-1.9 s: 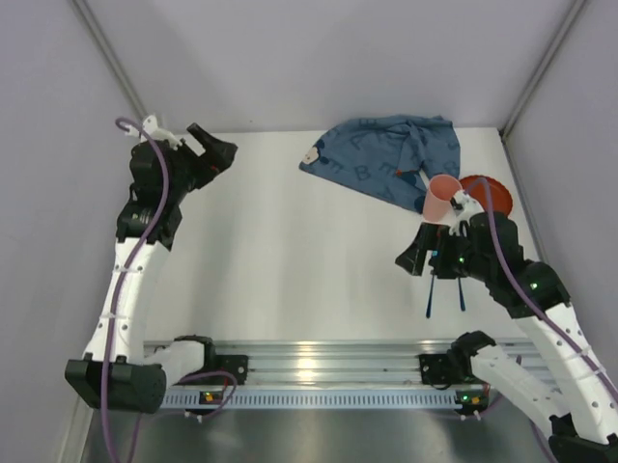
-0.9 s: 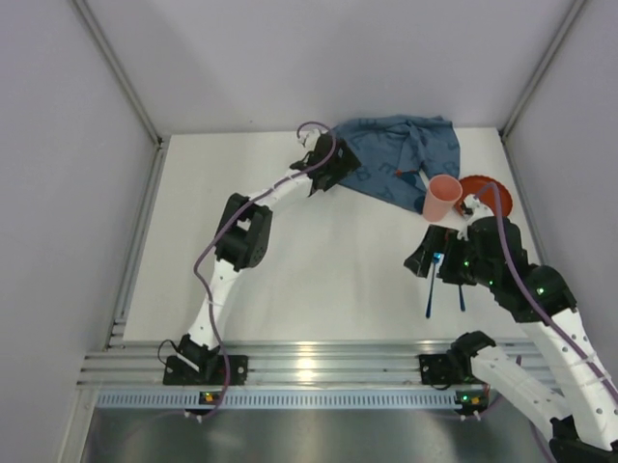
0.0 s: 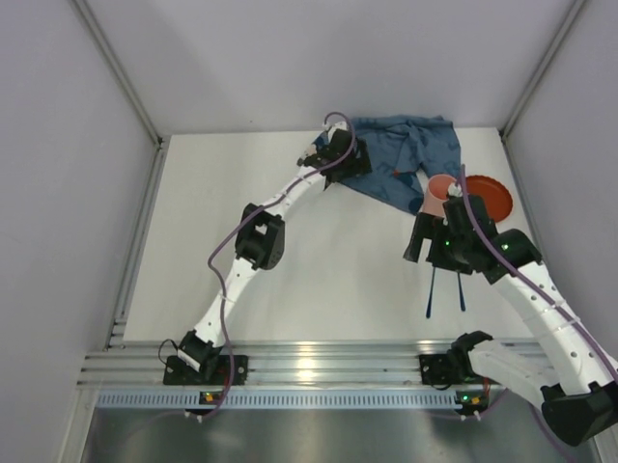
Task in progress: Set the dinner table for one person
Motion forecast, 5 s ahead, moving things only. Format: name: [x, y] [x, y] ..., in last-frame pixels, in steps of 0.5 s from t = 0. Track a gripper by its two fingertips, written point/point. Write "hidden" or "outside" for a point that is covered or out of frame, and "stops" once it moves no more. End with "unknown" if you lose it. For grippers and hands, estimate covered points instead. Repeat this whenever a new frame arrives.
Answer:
blue letter-print placemat: [392, 158] [383, 165] [333, 192] [287, 201] [286, 202] [298, 212] [314, 232] [319, 237] stops
pink cup: [441, 198] [440, 198] [441, 202] hidden [441, 203] [441, 203] [441, 203] [441, 203] [441, 203] [441, 203] [406, 173]
red plate: [484, 199] [490, 201] [501, 205] stops
robot's left gripper: [341, 175]/[368, 169] [339, 188]/[353, 191] [262, 211]/[263, 211] [215, 202]/[248, 198] [240, 229]/[274, 221] [226, 244]/[261, 234] [239, 232]/[273, 225] [244, 215]/[277, 206] [239, 215]/[267, 198] [235, 219]/[265, 205] [236, 217]/[266, 205]
robot's right gripper: [407, 254]/[443, 263] [404, 254]/[439, 261] [397, 255]/[432, 259] [375, 236]/[406, 239] [349, 194]/[349, 194] [357, 224]/[358, 224] [372, 263]/[373, 264] [365, 209]/[400, 210] [446, 204]/[479, 222] [446, 203]/[474, 219] [436, 187]/[438, 187]

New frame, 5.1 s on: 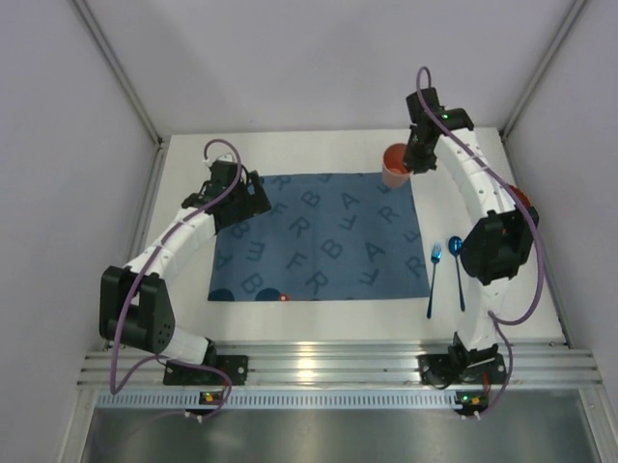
pink cup: [396, 165] [391, 179] [412, 190] [450, 219] [448, 242] [444, 245] [446, 241] [441, 207] [405, 175] [394, 195] [397, 198]
blue fork: [433, 278] [433, 278] [433, 278] [433, 278] [431, 293] [430, 296] [430, 302] [431, 307] stops
blue spoon: [459, 269] hidden [459, 269] [459, 269] [456, 289] [455, 292] [453, 296] stops
robot's left gripper: [237, 218]/[267, 206] [237, 216]/[267, 205] [237, 215]/[267, 205] [242, 221]/[272, 210] [243, 226]/[272, 216] [247, 227]/[276, 217] [244, 224]/[273, 214] [240, 230]/[270, 219] stops
robot's right gripper: [414, 172]/[416, 172] [398, 179]/[406, 181] [424, 174]/[454, 185] [466, 188]/[494, 203] [450, 228]/[468, 244] [452, 214]/[470, 232] [445, 235]/[452, 244] [461, 169]/[462, 170] [383, 157]/[385, 157] [381, 178]/[383, 178] [369, 181]/[398, 186]

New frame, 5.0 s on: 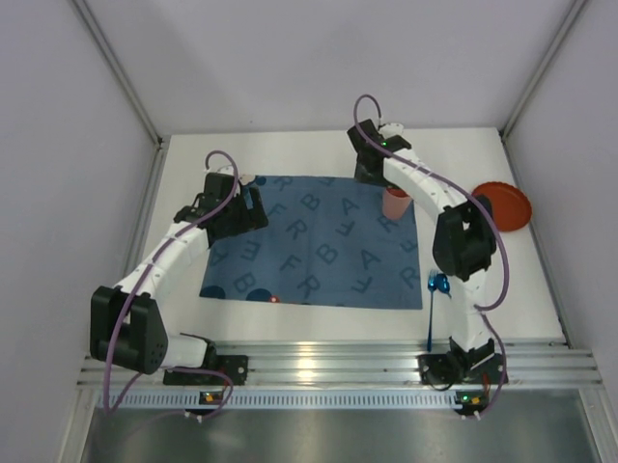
red plate: [501, 205] [501, 205] [501, 205] [501, 208] [501, 197] [452, 174] [319, 220] [302, 243] stops
robot's left gripper: [236, 230]/[266, 221] [236, 231]/[267, 222] [243, 238]/[272, 229] [243, 239]/[272, 229] [242, 239]/[271, 230] [231, 228]/[261, 216] [188, 239]/[220, 219] [173, 266]/[205, 243] [198, 266]/[228, 246] [222, 257]/[250, 239] [223, 257]/[252, 241]
robot's right gripper: [369, 180]/[398, 185] [415, 133]/[451, 148] [462, 182]/[490, 196] [461, 201]/[479, 209] [477, 204]/[477, 204] [388, 133]/[388, 133] [287, 232]/[287, 232] [269, 263]/[289, 252] [387, 210]/[422, 214] [428, 292]/[462, 308] [432, 296]/[460, 315]

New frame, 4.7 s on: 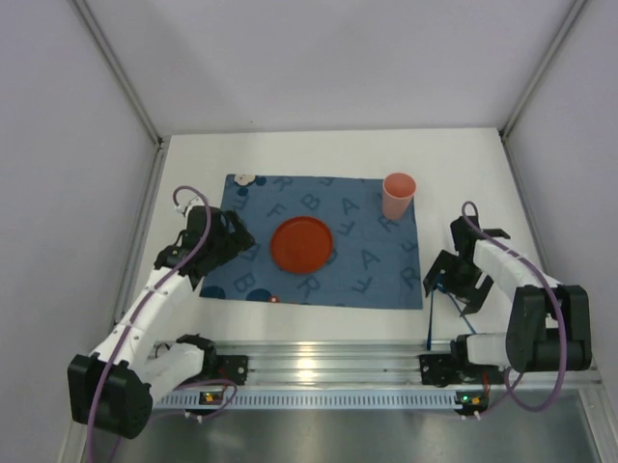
blue fork: [431, 307] [432, 307] [434, 283] [435, 267] stops
blue spoon: [456, 303] [457, 302] [455, 284] [455, 264] [455, 261] [452, 263] [450, 248] [411, 239] [372, 242] [352, 243] [352, 243]
robot's left gripper: [224, 256]/[252, 239] [223, 258]/[252, 241] [226, 260]/[254, 244] [233, 245]/[261, 229] [239, 242]/[267, 227] [233, 241]/[262, 226] [230, 245]/[258, 230] [227, 244]/[256, 228] [215, 245]/[245, 227] [207, 247]/[238, 229] [218, 243]/[248, 226]
robot's right gripper: [430, 295]/[461, 314] [431, 288]/[454, 302] [437, 263]/[443, 267] [430, 234]/[447, 243] [446, 245]/[461, 252] [456, 254]/[459, 255] [465, 250]/[466, 250] [405, 223]/[406, 224] [353, 226]/[354, 226] [348, 233]/[362, 234] [410, 232]/[427, 237]

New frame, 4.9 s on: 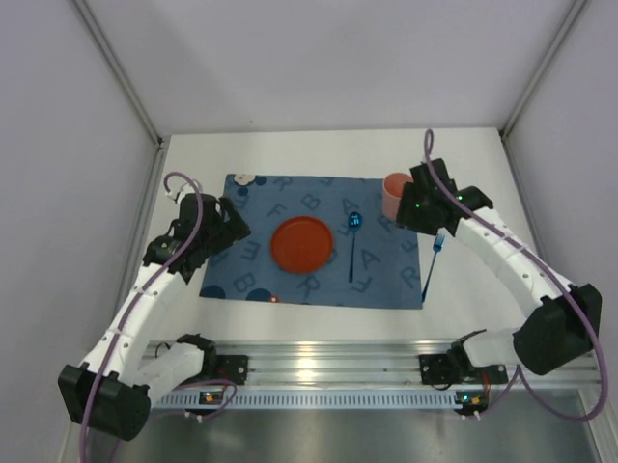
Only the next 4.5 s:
blue fork: [432, 265] [432, 265] [433, 260] [439, 236] [355, 199] [262, 215] [243, 238] stops
robot's left gripper: [216, 244]/[246, 227] [225, 239]/[255, 224] [226, 230]/[257, 216] [227, 221]/[258, 208] [206, 216]/[239, 201] [166, 258]/[200, 235] [155, 284]/[190, 260] [159, 275]/[194, 251] [190, 240]/[225, 223] [209, 223]/[242, 209]
robot's right gripper: [397, 224]/[414, 228] [430, 261]/[444, 267] [433, 254]/[435, 255] [447, 243]/[448, 243] [353, 166]/[353, 166] [246, 221]/[246, 221] [245, 224]/[247, 224] [236, 221]/[261, 226] [299, 179]/[329, 169] [361, 259]/[391, 251]

